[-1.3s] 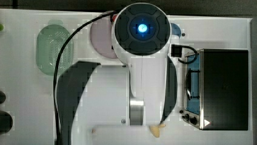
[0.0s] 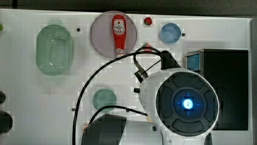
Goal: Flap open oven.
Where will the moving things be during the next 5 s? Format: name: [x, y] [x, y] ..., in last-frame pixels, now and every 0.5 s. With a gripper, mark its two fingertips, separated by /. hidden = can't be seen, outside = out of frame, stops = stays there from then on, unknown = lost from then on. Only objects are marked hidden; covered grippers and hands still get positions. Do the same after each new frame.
blue oven door with black handle: [193, 83] [193, 83] [193, 83] [193, 83] [193, 83] [193, 83] [192, 83] [188, 83] [176, 83] [171, 83] [170, 83]
gripper: [153, 94]/[147, 86] [169, 96]/[162, 89] [198, 92]/[191, 89] [210, 91]/[202, 89] [199, 88]/[192, 87] [201, 87]/[194, 86] [196, 85]/[190, 85] [185, 84]/[178, 84] [167, 83]/[161, 84] [156, 86]/[152, 87] [153, 82]/[148, 81]

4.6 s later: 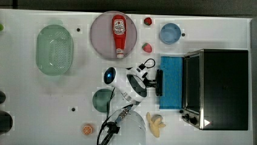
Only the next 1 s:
gripper: [156, 85]/[151, 86] [149, 79]/[144, 77] [141, 72]/[135, 67]

